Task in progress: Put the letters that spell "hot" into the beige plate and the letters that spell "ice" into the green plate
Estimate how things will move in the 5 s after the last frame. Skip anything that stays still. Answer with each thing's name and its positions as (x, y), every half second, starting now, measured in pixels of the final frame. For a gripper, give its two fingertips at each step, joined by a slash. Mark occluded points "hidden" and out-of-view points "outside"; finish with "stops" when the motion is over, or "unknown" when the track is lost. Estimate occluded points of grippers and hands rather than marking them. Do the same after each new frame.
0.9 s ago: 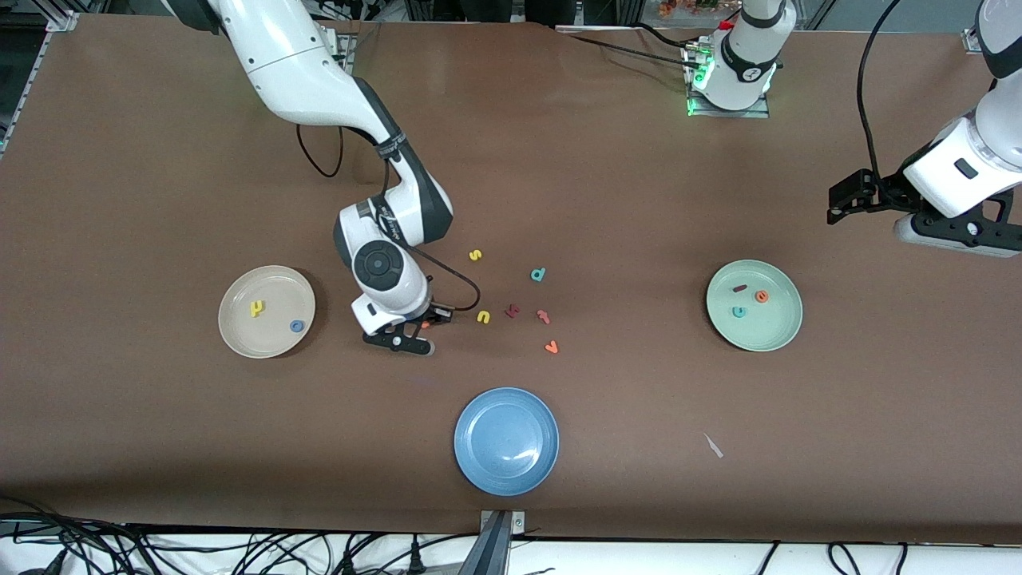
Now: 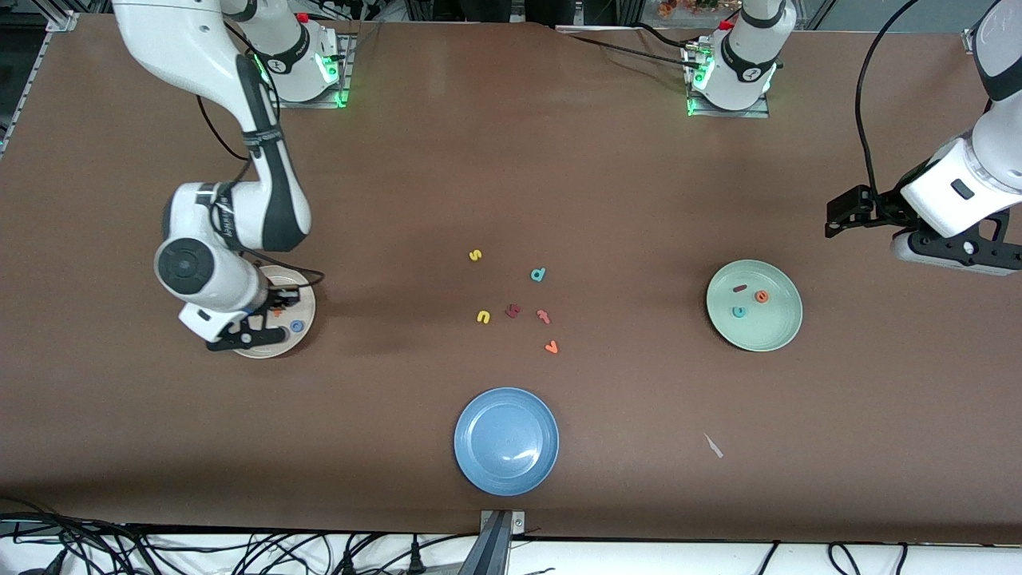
robot's left gripper: (828, 231)/(891, 240) (828, 232)/(891, 242) (837, 234)/(902, 243) (831, 227)/(900, 235) (856, 217)/(926, 223) (858, 218)/(926, 222) (852, 217)/(920, 221) (837, 210)/(905, 215) (829, 197)/(896, 202) (830, 189)/(896, 194) (833, 189)/(901, 193)
robot's right gripper: (275, 308)/(284, 307) (256, 300)/(284, 297) (249, 299)/(296, 292) (271, 287)/(319, 281) (291, 272)/(341, 270) (193, 253)/(248, 254) (112, 219)/(172, 224) (79, 191)/(140, 198) (82, 194)/(145, 196) (89, 200)/(151, 201) (89, 201)/(152, 201)

